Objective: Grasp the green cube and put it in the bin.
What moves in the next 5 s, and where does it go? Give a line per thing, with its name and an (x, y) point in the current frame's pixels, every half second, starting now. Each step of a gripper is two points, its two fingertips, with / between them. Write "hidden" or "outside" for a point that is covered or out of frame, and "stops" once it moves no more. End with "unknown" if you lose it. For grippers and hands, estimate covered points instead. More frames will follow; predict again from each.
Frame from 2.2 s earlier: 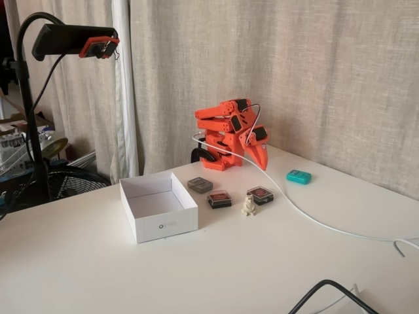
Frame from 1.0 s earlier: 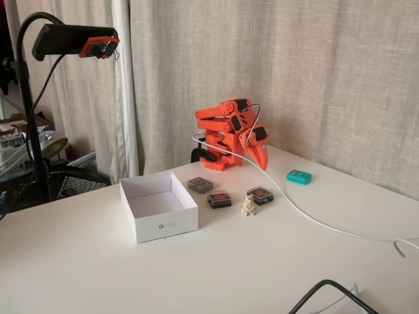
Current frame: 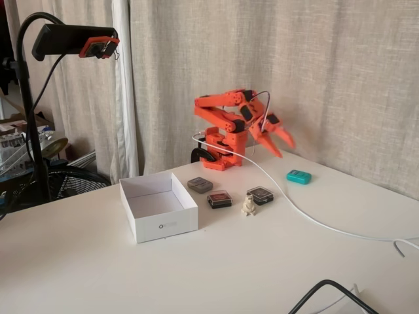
gripper: (282, 159)/(293, 151) (311, 142)/(342, 118) (326, 80)/(343, 40) (288, 125)/(325, 117) (294, 149)/(331, 147) (287, 159)/(322, 161) (282, 171)/(317, 177) (280, 174)/(314, 180) (279, 176)/(309, 182) stops

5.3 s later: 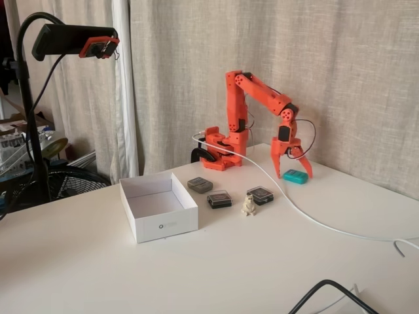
teal green small case: (295, 177) (295, 177) (292, 177) (292, 177) (292, 177) (294, 178) (293, 170) (242, 164) (191, 170) (171, 200) (172, 217)
gripper: (280, 176)/(309, 181) (280, 176)/(309, 181) (280, 177)/(304, 181) (280, 178)/(304, 182) (281, 179)/(300, 182) (284, 180)/(302, 182) (299, 170)/(318, 166) (260, 165)/(272, 156) (187, 174)/(187, 166) (170, 189)/(167, 181) (207, 180)/(216, 166)

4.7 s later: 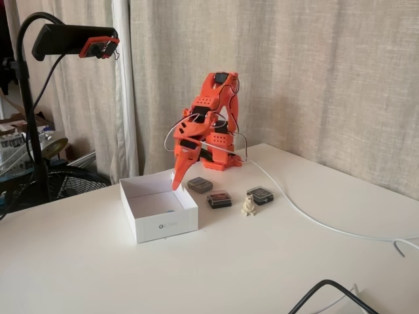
gripper: (173, 188)/(171, 177) (257, 157)/(278, 130) (293, 144)/(310, 113) (277, 166)/(301, 148) (265, 169)/(290, 158) (266, 170)/(266, 170) stops

